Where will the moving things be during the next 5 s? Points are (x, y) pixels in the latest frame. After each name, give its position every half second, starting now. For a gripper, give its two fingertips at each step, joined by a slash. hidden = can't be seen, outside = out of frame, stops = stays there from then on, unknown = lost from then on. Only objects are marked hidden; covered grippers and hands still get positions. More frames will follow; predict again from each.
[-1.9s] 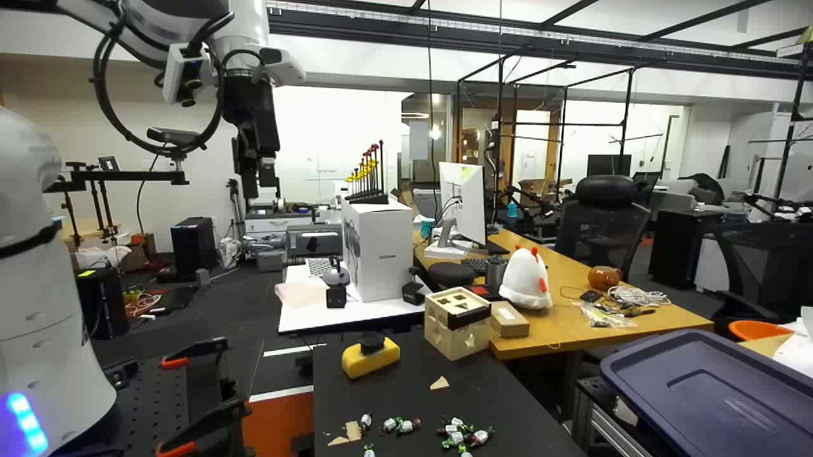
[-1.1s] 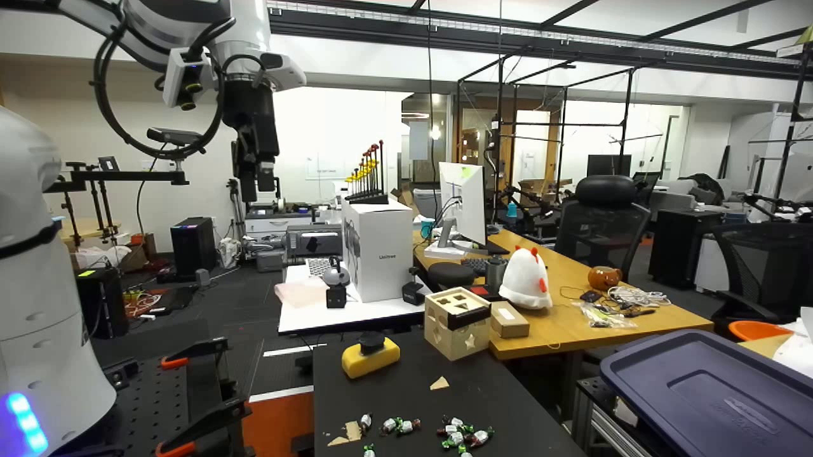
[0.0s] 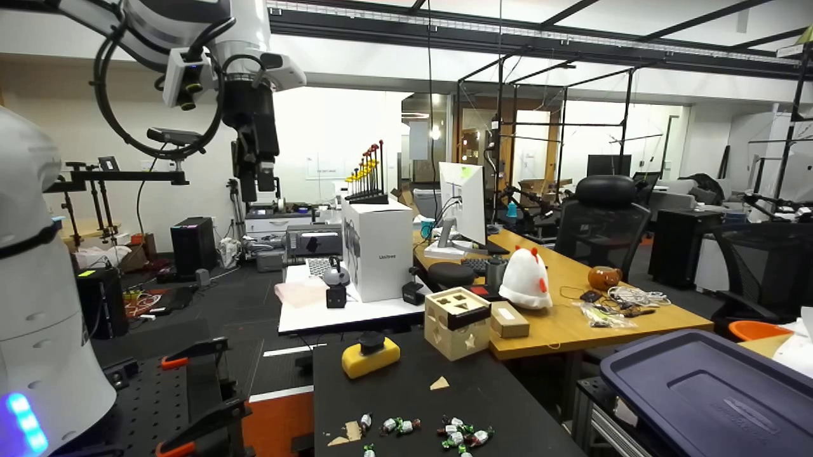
gripper: (270, 191)/(252, 201) (284, 189)/(266, 197) (317, 202)/(296, 205) (343, 220)/(322, 217) (367, 242)/(347, 233) (381, 267)/(362, 253) (395, 287)/(377, 270) (419, 309)/(401, 293) (426, 341)/(415, 323) (421, 354)/(415, 335) (421, 356)/(414, 337)

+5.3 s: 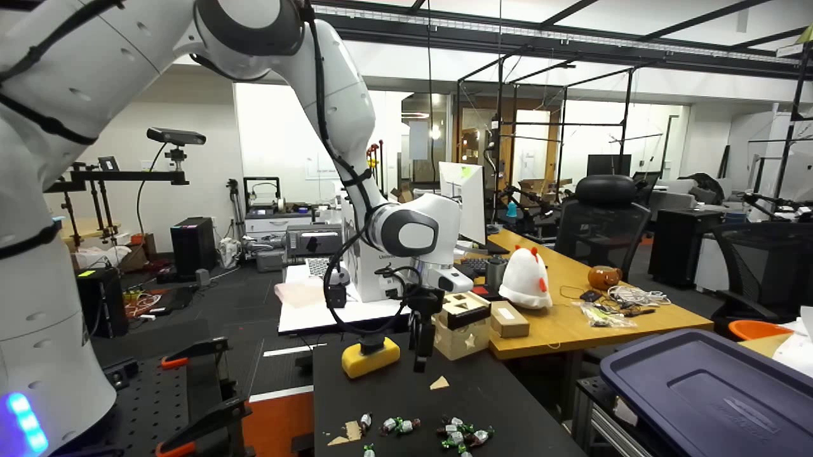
green-wrapped candy: (453, 439) (453, 439) (453, 439) hidden hidden (464, 424) (466, 423) (465, 433) (467, 448) hidden hidden
green-wrapped candy: (452, 430) (452, 430) (452, 430) (452, 430) (452, 427) (451, 417) (451, 412) (452, 420) (455, 440) (466, 446) hidden
gripper: (420, 370)/(414, 350) (430, 412)/(424, 388) (445, 443)/(445, 410) (451, 449)/(454, 412) (450, 441)/(449, 410) (451, 425)/(449, 414) (449, 420)/(449, 416) (451, 426)/(451, 422) (455, 450)/(456, 445) (474, 448)/(476, 443) outside

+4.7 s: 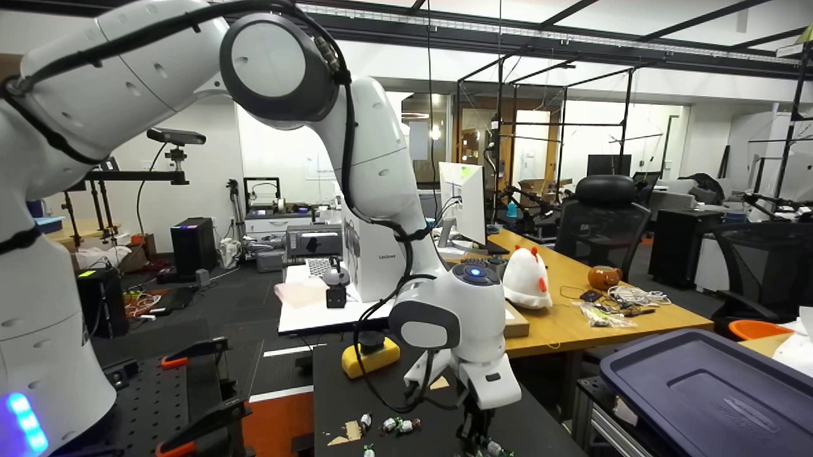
gripper: (480, 450)/(482, 445) outside outside outside outside outside outside outside outside outside outside

